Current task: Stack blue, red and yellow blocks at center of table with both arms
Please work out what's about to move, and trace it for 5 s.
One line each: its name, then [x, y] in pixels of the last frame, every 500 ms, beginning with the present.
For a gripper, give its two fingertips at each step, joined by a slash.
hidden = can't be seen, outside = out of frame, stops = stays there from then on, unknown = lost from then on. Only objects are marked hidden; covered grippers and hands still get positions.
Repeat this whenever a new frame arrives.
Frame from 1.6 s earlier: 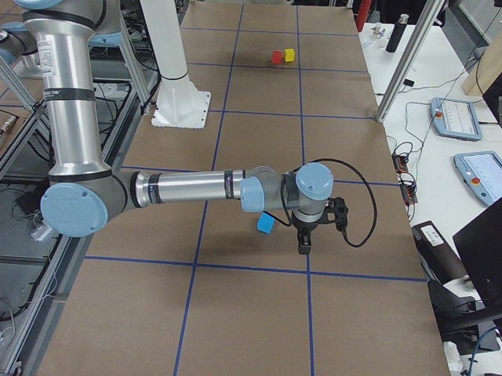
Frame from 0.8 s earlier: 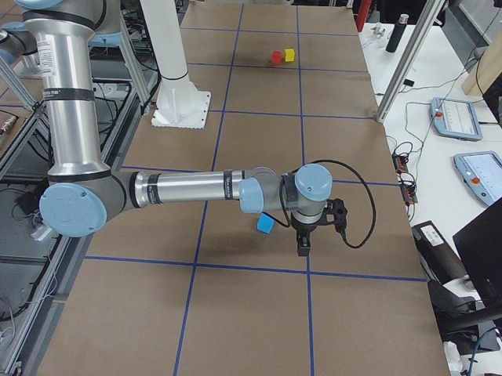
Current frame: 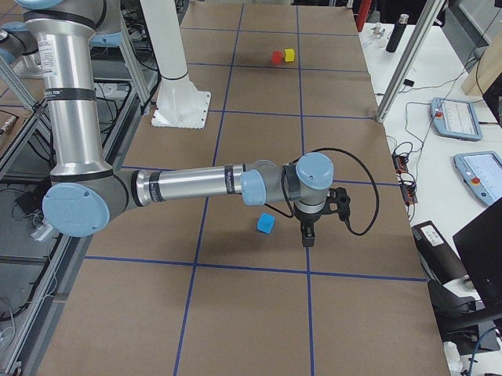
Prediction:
blue block: [266, 223] [266, 223] [266, 223] [266, 223] [266, 223] [266, 223] [266, 223] [266, 223] [266, 223] [266, 221] [273, 182]
robot's right gripper: [303, 211]/[307, 238] [298, 190]/[304, 213] [286, 191]/[293, 212] [280, 198]/[288, 219] [272, 202]/[286, 219] [264, 203]/[280, 218] [259, 209]/[277, 223] [259, 213]/[276, 227] [258, 215]/[275, 229] [262, 216]/[272, 224] [277, 188]/[286, 197]

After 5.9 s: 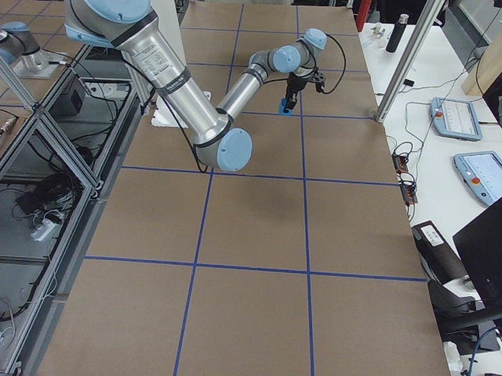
robot's left gripper: outside outside outside outside outside outside [293, 2]/[293, 10] [279, 26]/[279, 35] [270, 38]/[269, 47] [270, 43]/[269, 52] [271, 48]/[270, 57]
robot's right gripper: [285, 106]/[286, 114] [283, 100]/[282, 107] [284, 104]/[284, 110] [283, 107]/[282, 114] [283, 105]/[283, 114] [290, 96]/[289, 109] [305, 100]/[305, 115] [313, 132]/[316, 148] [314, 143]/[318, 160] stops

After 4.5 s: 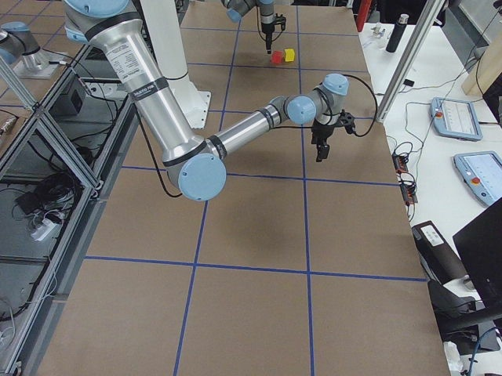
red block: [277, 57] [277, 57] [277, 57] [277, 57] [277, 57] [277, 57] [278, 56] [283, 45] [287, 58] [291, 78] [288, 93]
robot's left gripper: [270, 44]/[269, 53] [271, 49]/[270, 58] [272, 50]/[271, 60] [273, 52]/[271, 61] [275, 54]/[273, 63] [276, 54]/[274, 62] [278, 52]/[277, 58] [282, 42]/[282, 48] [287, 45]/[288, 52] [289, 79]/[290, 86] [285, 92]/[286, 98]
robot's right gripper: [313, 145]/[318, 161] [313, 145]/[318, 162] [313, 145]/[318, 162] [313, 145]/[318, 161] [313, 145]/[318, 162] [313, 145]/[318, 161] [313, 144]/[318, 161] [314, 145]/[319, 161] [320, 155]/[325, 172] [322, 184]/[327, 204] [325, 205]/[330, 229]

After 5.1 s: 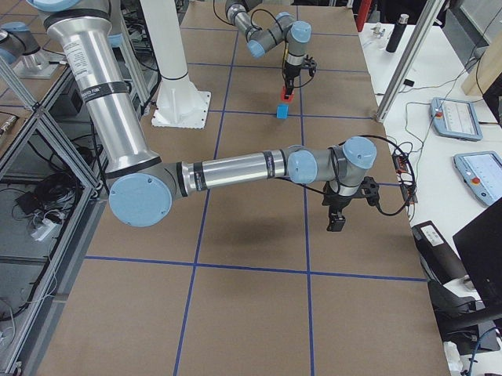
robot's left gripper: [285, 93]/[285, 99] [284, 96]/[283, 103] [284, 98]/[284, 105] [284, 99]/[283, 106] [283, 99]/[283, 106] [284, 98]/[283, 107] [287, 91]/[286, 102] [293, 58]/[291, 68] [301, 21]/[299, 30] [302, 32]/[304, 40] [297, 43]/[299, 51]

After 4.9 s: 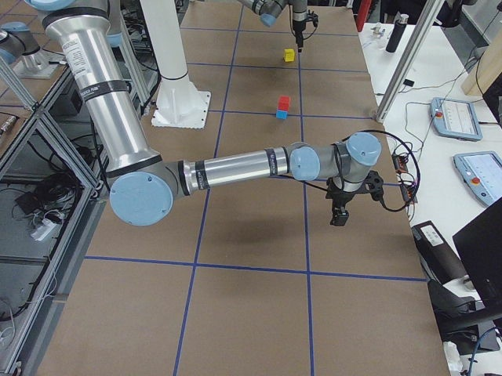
yellow block: [289, 55] [289, 55] [289, 55] [289, 55] [289, 51] [288, 47] [287, 42] [286, 29] [286, 44] [286, 62] [286, 76]
robot's left gripper: [298, 42]/[300, 51] [295, 42]/[296, 51] [294, 43]/[295, 53] [291, 46]/[291, 56] [288, 48]/[289, 57] [289, 51]/[289, 56] [286, 38]/[285, 44] [285, 23]/[284, 29] [286, 38]/[286, 45] [284, 68]/[284, 75] [285, 81]/[284, 88]

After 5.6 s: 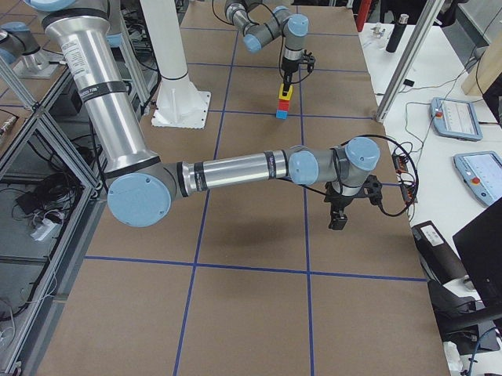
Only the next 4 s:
robot's left gripper: [285, 89]/[284, 95] [285, 89]/[284, 96] [285, 90]/[284, 97] [285, 91]/[284, 97] [285, 90]/[284, 98] [286, 85]/[285, 97] [284, 55]/[282, 65] [293, 14]/[289, 24] outside
robot's right gripper: [327, 202]/[331, 227] [327, 202]/[332, 226] [327, 202]/[332, 226] [327, 202]/[332, 226] [327, 202]/[332, 226] [327, 202]/[332, 226] [328, 201]/[333, 226] [328, 208]/[333, 233] [319, 228]/[323, 254]

